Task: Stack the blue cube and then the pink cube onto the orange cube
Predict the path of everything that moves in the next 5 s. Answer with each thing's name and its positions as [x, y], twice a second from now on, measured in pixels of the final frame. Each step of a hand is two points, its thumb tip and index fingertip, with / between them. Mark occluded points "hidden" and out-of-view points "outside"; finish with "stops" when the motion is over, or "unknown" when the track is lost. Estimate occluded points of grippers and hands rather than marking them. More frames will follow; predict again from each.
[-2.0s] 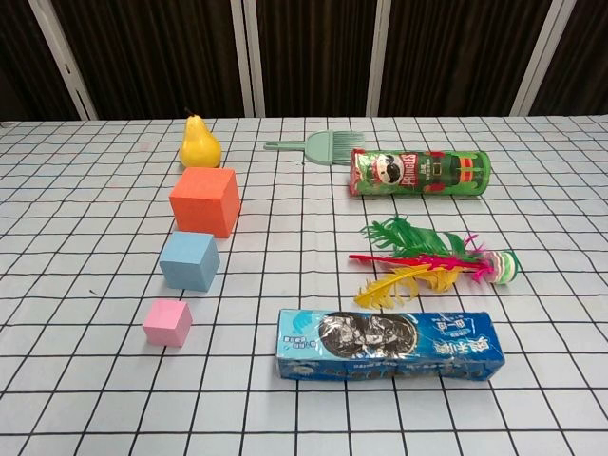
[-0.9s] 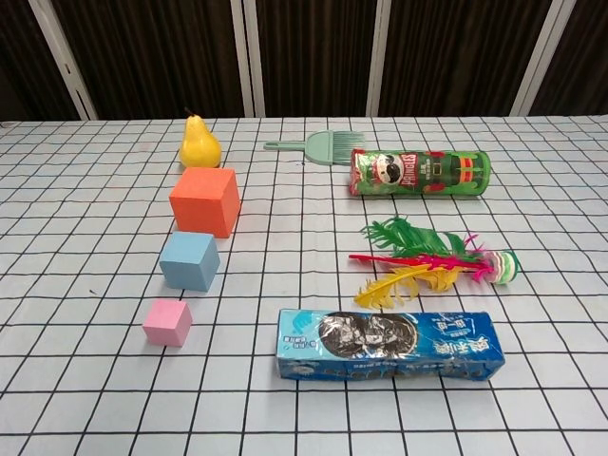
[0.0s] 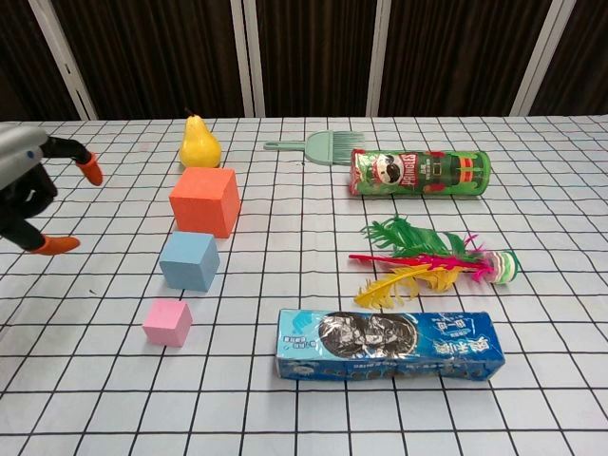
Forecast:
blue cube: [190, 260] [190, 260] [190, 260] [190, 260] [190, 260] [189, 262] [193, 254] [193, 199] [167, 138] [176, 145] [173, 150]
robot hand with orange fingertips: [79, 242]/[99, 184] [134, 254]/[152, 201] [151, 264]/[171, 211] [163, 271]/[181, 220] [183, 276]/[198, 230] [184, 278]/[198, 233] [188, 263]/[200, 225] [186, 210]/[199, 168] [164, 148]/[172, 107] [175, 157]/[180, 119] [173, 161]/[177, 124]

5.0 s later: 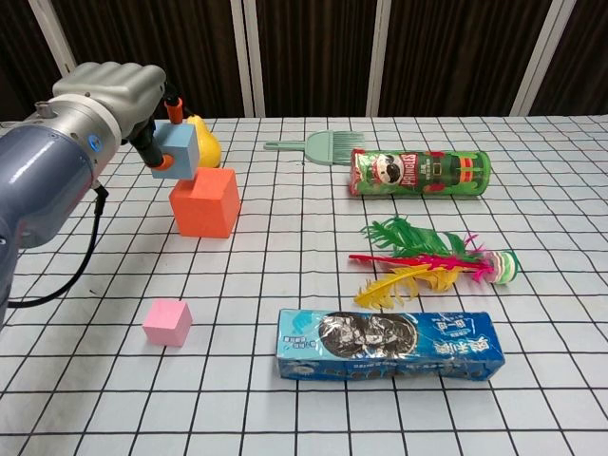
blue cube: [173, 150] [184, 162] [194, 165] stops
robot hand with orange fingertips: [173, 161]/[177, 124] [184, 171]/[189, 136] [193, 174]/[199, 139] [196, 176]/[201, 140] [195, 177]/[200, 142] [194, 178]/[200, 137] [193, 180]/[201, 122] [173, 138]/[182, 76] [58, 202]/[86, 144] [104, 296]/[135, 241] [116, 317]/[151, 263]

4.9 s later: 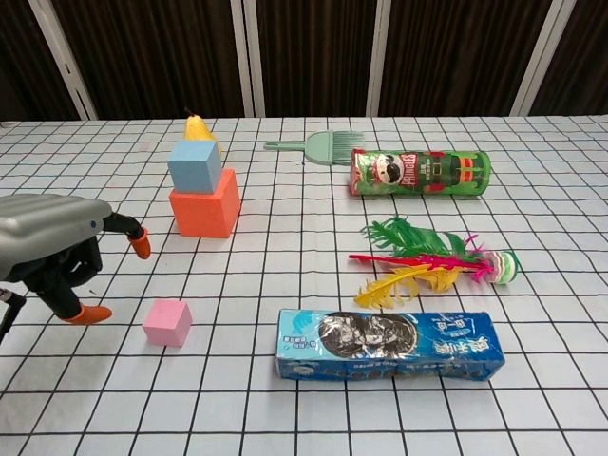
pink cube: [167, 322] [167, 322] [167, 322] [167, 322] [167, 322] [167, 320] [170, 313] [166, 270] [137, 152] [127, 83] [153, 98]
robot hand with orange fingertips: [111, 313]/[145, 257] [138, 337]/[173, 284] [149, 348]/[181, 297] [149, 346]/[177, 301] [150, 341]/[174, 302] [152, 329]/[171, 299] [155, 317]/[173, 290] [151, 272]/[168, 247] [123, 152]/[136, 128] [114, 82]/[124, 60] [144, 94]/[152, 78]

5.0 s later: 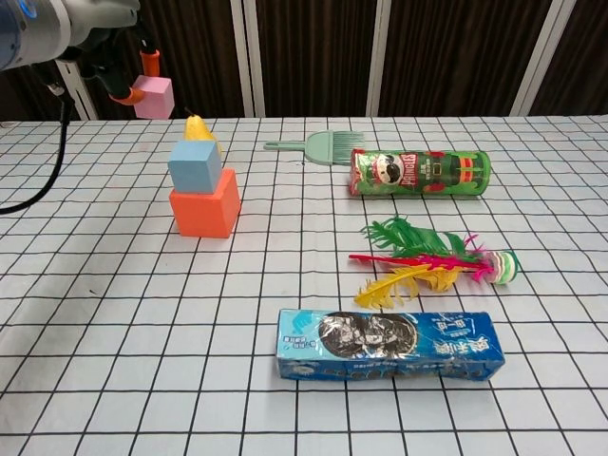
pink cube: [153, 98] [180, 123] [170, 120] [177, 129] [183, 135] [187, 137] [188, 135] [187, 136] [193, 137] [188, 135] [187, 136]
robot hand with orange fingertips: [144, 94]/[152, 78] [169, 119]/[179, 103] [161, 117]/[167, 100] [168, 127]/[175, 111] [175, 134]/[181, 117] [179, 135]/[186, 118] [181, 133]/[187, 116] [181, 134]/[187, 117] [185, 136]/[191, 119] [181, 132]/[187, 116] [180, 134]/[186, 117]

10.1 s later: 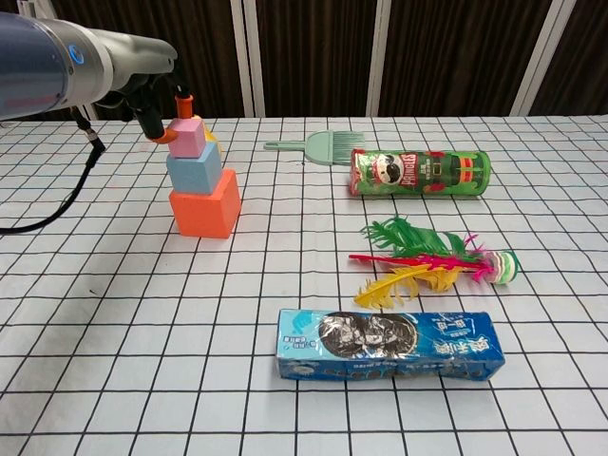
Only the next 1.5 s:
robot hand with orange fingertips: [177, 135]/[185, 119] [175, 137]/[184, 119] [165, 134]/[180, 104] [142, 99]/[166, 58]

